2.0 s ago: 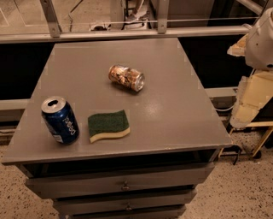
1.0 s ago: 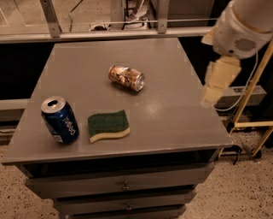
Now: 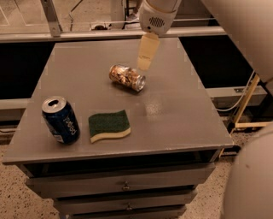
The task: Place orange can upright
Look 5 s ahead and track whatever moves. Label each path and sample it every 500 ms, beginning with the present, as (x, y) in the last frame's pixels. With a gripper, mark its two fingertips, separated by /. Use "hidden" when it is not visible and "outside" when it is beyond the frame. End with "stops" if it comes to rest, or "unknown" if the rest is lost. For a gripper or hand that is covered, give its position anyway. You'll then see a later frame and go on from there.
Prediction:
orange can: (127, 78) (127, 78) (127, 78) (127, 78) (127, 78) (127, 78) (127, 78) (127, 78) (128, 77) (129, 76) (130, 74)
robot gripper: (142, 73)/(147, 47) (119, 76)/(128, 50) (102, 80)/(113, 54) (98, 85)/(112, 59) (97, 91)/(113, 65) (102, 90)/(117, 65) (106, 89)/(121, 65) (107, 89)/(121, 66) (110, 87)/(120, 68) (112, 84)/(120, 68) (114, 81)/(121, 67)

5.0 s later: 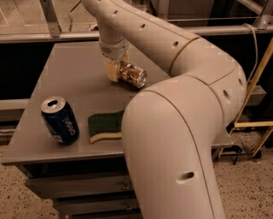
orange can: (130, 74) (132, 68) (134, 55) (133, 43) (127, 39) (122, 34) (122, 36) (123, 45) (122, 53) (123, 55) (124, 57)
robot gripper: (114, 81)/(121, 67) (114, 73)/(121, 59) (114, 58)/(122, 45) (113, 43)/(121, 31) (110, 36)/(115, 22) (108, 29)/(110, 12) (110, 29)/(113, 13) (112, 36)/(116, 23) (113, 44)/(116, 33) (114, 47)/(117, 34) (114, 50)/(118, 35)

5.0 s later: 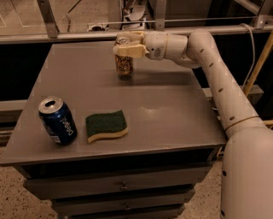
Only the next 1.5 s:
orange can: (124, 57) (126, 59) (128, 60) (129, 60)
robot gripper: (114, 50)/(118, 35) (117, 58)/(124, 30) (116, 57)/(124, 27) (113, 51)/(121, 24)

